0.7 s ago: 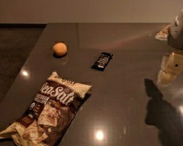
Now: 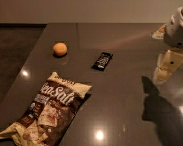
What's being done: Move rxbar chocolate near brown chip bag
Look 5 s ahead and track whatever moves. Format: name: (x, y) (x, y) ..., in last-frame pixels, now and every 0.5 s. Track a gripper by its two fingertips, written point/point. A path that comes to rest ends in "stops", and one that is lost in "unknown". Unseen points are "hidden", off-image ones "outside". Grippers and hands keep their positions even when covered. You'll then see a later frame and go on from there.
black chocolate RXBAR: (102, 61) (102, 61) (102, 61) (102, 61) (102, 61) (102, 61) (102, 61) (102, 61) (101, 61) (100, 63) (101, 68)
robot gripper: (152, 36)/(157, 83) (141, 34)/(145, 75) (129, 33)/(133, 67) (119, 34)/(127, 65) (110, 36)/(120, 63) (105, 40)/(116, 64) (100, 43)/(111, 65) (97, 50)/(107, 65) (96, 56)/(103, 64) (96, 58)/(101, 64) (96, 62)/(99, 63)

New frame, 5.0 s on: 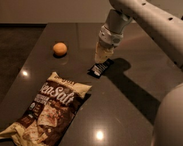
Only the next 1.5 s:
black chocolate RXBAR: (101, 68) (94, 73) (87, 78) (82, 81)
brown chip bag: (50, 113) (49, 114) (48, 115) (47, 115)
robot gripper: (96, 62)/(99, 63) (89, 66)/(92, 68) (81, 71)/(84, 72) (76, 74)/(79, 76)

